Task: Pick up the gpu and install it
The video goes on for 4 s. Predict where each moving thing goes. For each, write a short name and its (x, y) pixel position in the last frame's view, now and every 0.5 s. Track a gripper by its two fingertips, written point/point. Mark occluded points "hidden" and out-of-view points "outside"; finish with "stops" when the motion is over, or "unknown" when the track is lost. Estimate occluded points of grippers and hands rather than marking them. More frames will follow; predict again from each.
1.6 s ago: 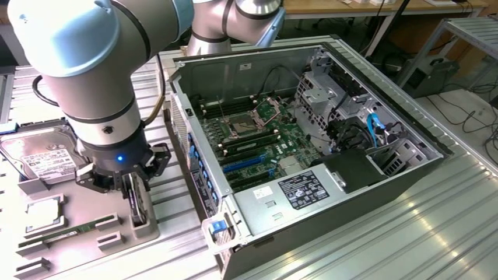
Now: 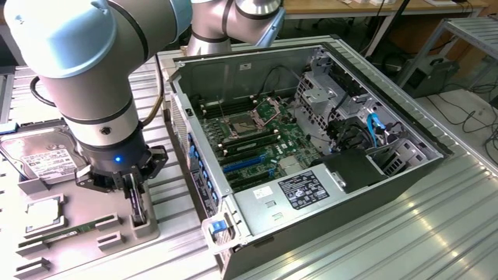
gripper: (143, 190)/(130, 195) (141, 191)/(131, 194) (141, 191)/(132, 194) (141, 191)/(132, 195) (141, 191)/(132, 195) (141, 191)/(132, 194) (141, 189)/(131, 192) (139, 186)/(129, 189) (138, 181)/(127, 184)

